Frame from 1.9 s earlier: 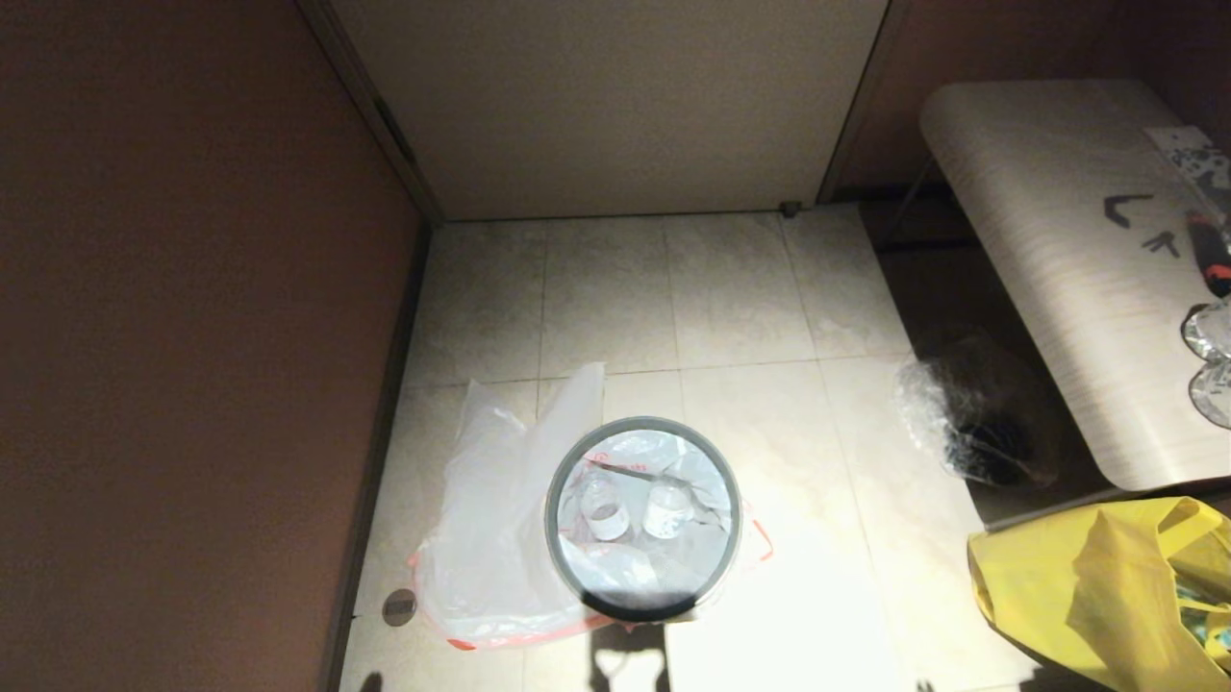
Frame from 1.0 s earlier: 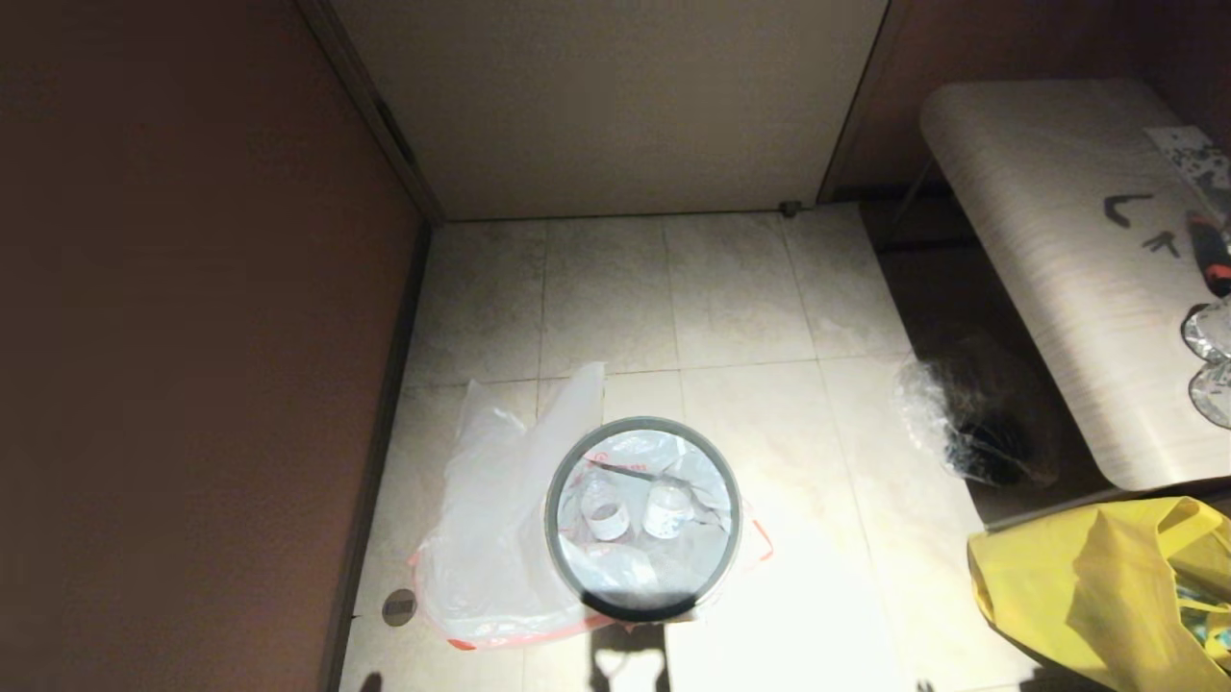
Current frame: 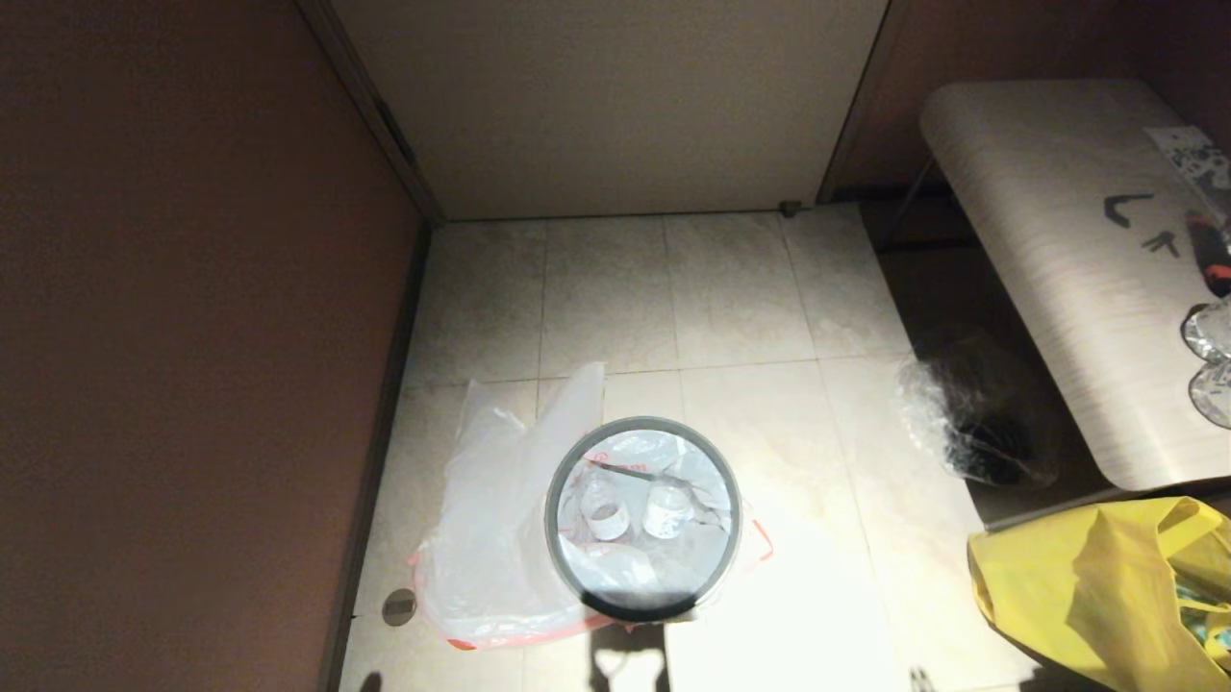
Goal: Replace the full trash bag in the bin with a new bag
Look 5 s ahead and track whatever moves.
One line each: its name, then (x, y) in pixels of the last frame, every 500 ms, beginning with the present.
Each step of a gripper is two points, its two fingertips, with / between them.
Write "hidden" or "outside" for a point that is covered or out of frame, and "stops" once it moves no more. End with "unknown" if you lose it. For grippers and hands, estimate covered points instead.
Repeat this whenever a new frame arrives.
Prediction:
grey bin rim ring: (642, 517) (642, 517) (642, 517) (642, 517) (642, 517) (642, 517) (642, 517) (643, 517) (644, 513) (642, 507) (698, 474)
robot's right gripper: outside outside (1031, 447)/(1033, 446) (867, 442)/(869, 441) (784, 473)/(808, 461) (718, 455)/(771, 428) (704, 461)/(765, 431) (711, 461)/(748, 443) (730, 451)/(732, 450) (720, 443)/(722, 442) (742, 424)/(744, 423)

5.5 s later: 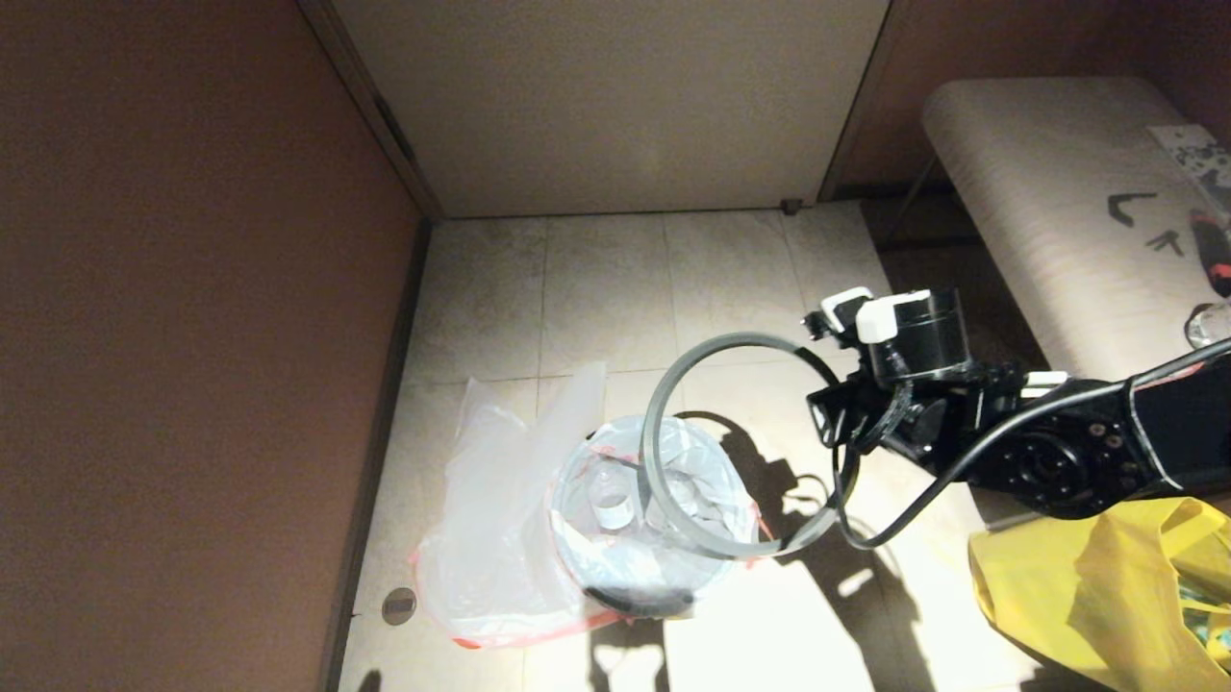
grey bin rim ring: (750, 444) (788, 476) (825, 508) (858, 540) (829, 569) (814, 584) stops
robot's right gripper: (840, 384)/(842, 383) (972, 372)/(974, 372) (956, 446)/(958, 445) (939, 502)/(940, 502) (916, 532)/(945, 527) (861, 572)/(911, 560) (835, 550)/(837, 550) (785, 545)/(828, 542) (763, 553)/(825, 548) (765, 545)/(834, 540) (771, 552)/(840, 543)

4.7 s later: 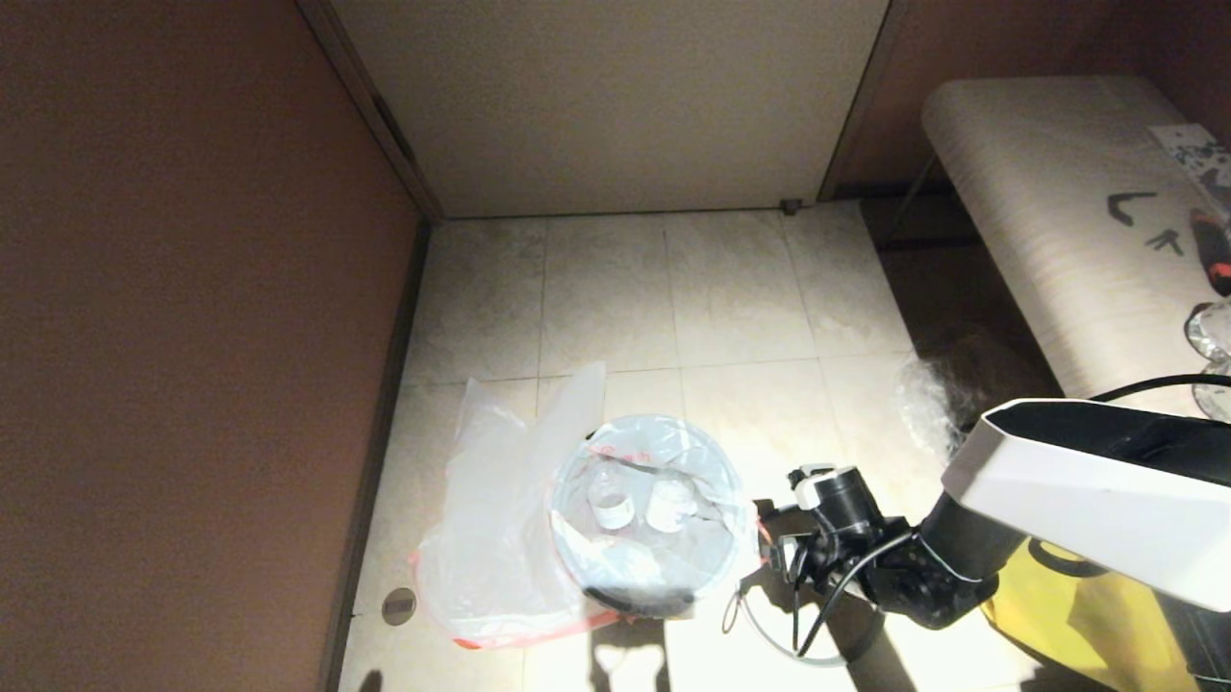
full white trash bag with red drawstring: (650, 515) (650, 515) (650, 515) (650, 515) (651, 515) (649, 515) (643, 509) (635, 500) (623, 491) (635, 500) (639, 502)
robot's right gripper: (770, 547)/(839, 540) (768, 549)/(838, 541) (747, 535)/(814, 525) (757, 540)/(793, 533) (775, 527)/(777, 527) (741, 508)/(743, 508) (692, 479)/(694, 478) (648, 481)/(649, 481) (628, 464)/(629, 464) (631, 489)/(633, 489) (613, 510)/(614, 510)

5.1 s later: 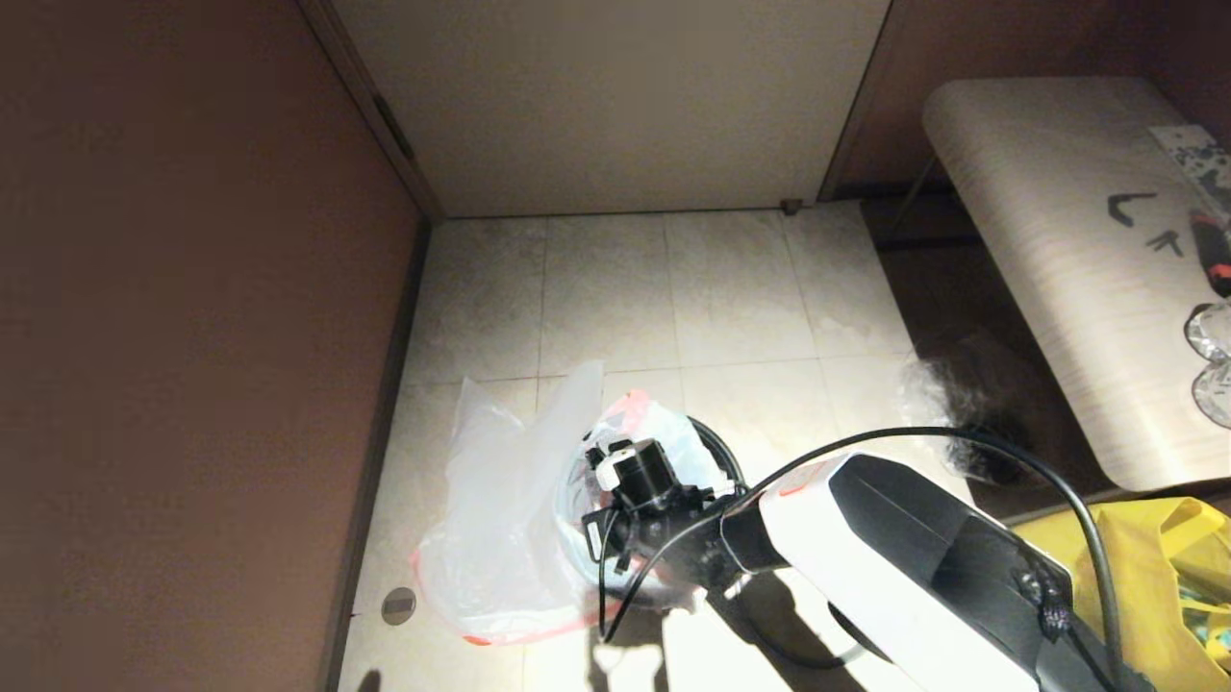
full white trash bag with red drawstring: (639, 502) (636, 504) (619, 509) (617, 494) (644, 443) (714, 338) (784, 234) (820, 251) (833, 350) (831, 360) (829, 370)
robot's right gripper: (603, 511)/(605, 510) (594, 499)/(595, 499) (602, 452)/(604, 451) (611, 419)/(612, 419) (614, 312)/(616, 312) (692, 15)/(695, 18) outside (947, 34)/(950, 35) (919, 281)/(921, 281) (916, 389)/(937, 392) (895, 375)/(954, 387)

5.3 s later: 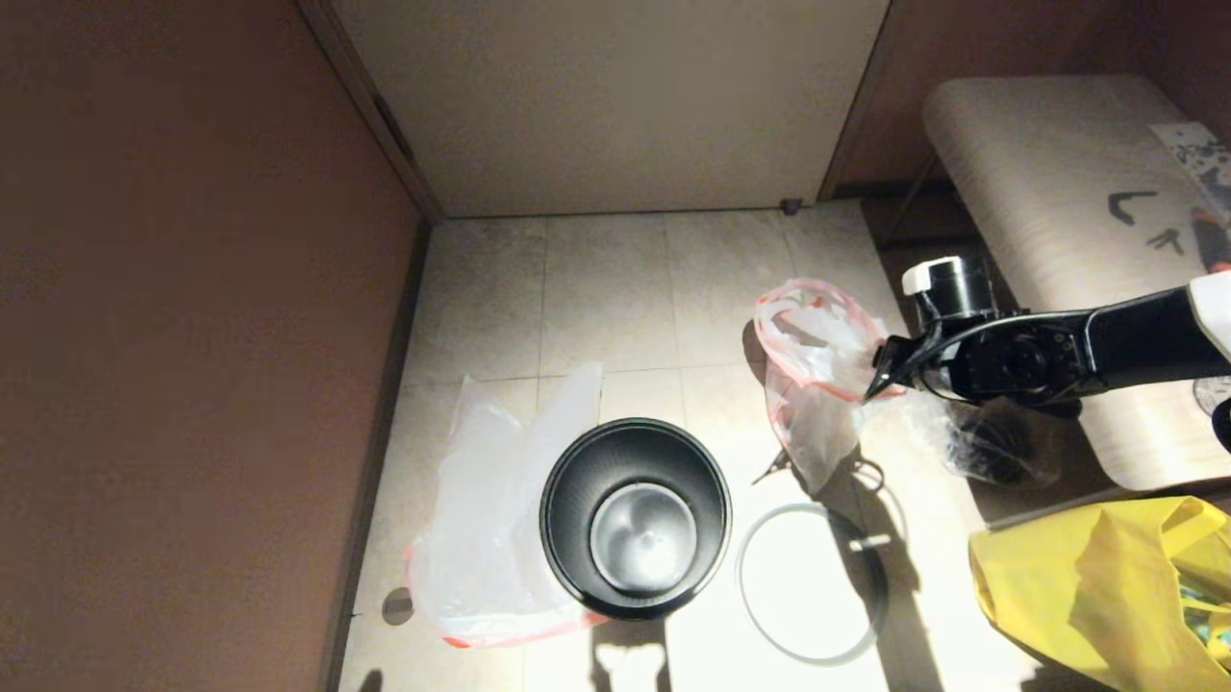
robot's right gripper: (878, 357)/(949, 377) (918, 333)/(946, 338) (998, 266)/(1000, 266) (1190, 231)/(1193, 231) outside outside outside outside outside outside outside

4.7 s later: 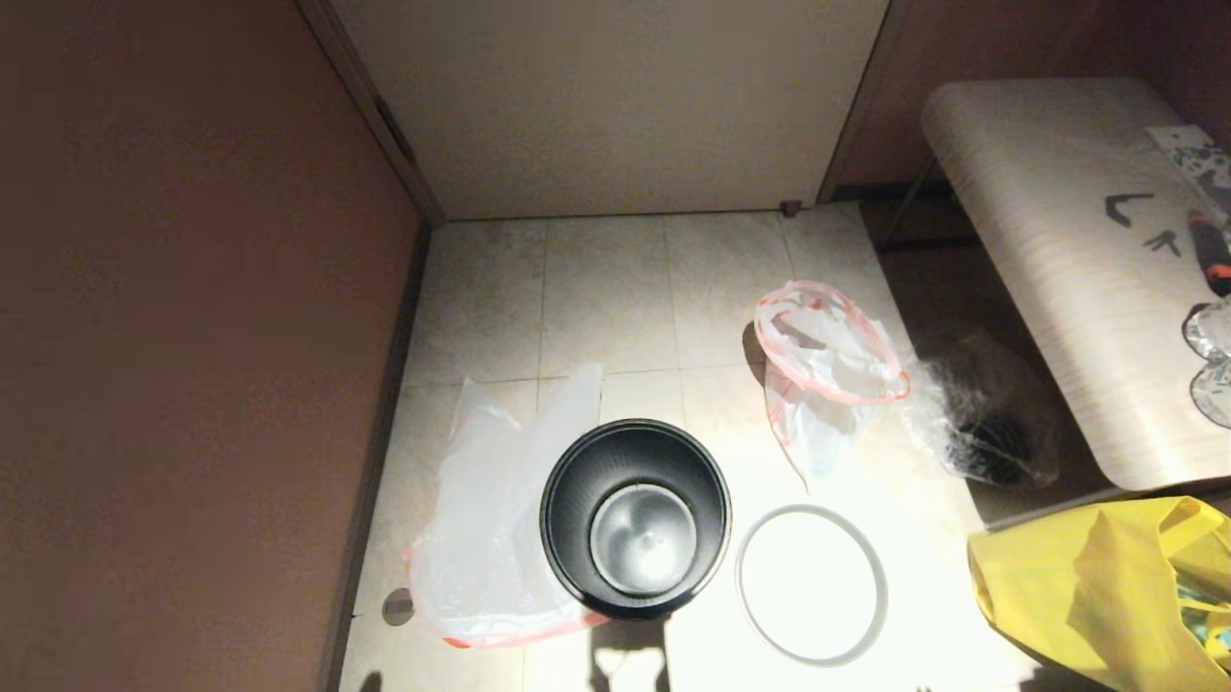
robot's left gripper: outside outside outside outside outside (208, 642)/(210, 643) (358, 669)/(359, 670) (441, 616)/(442, 617) (468, 590)/(495, 601) (472, 563)/(526, 578) (456, 551)/(520, 563)

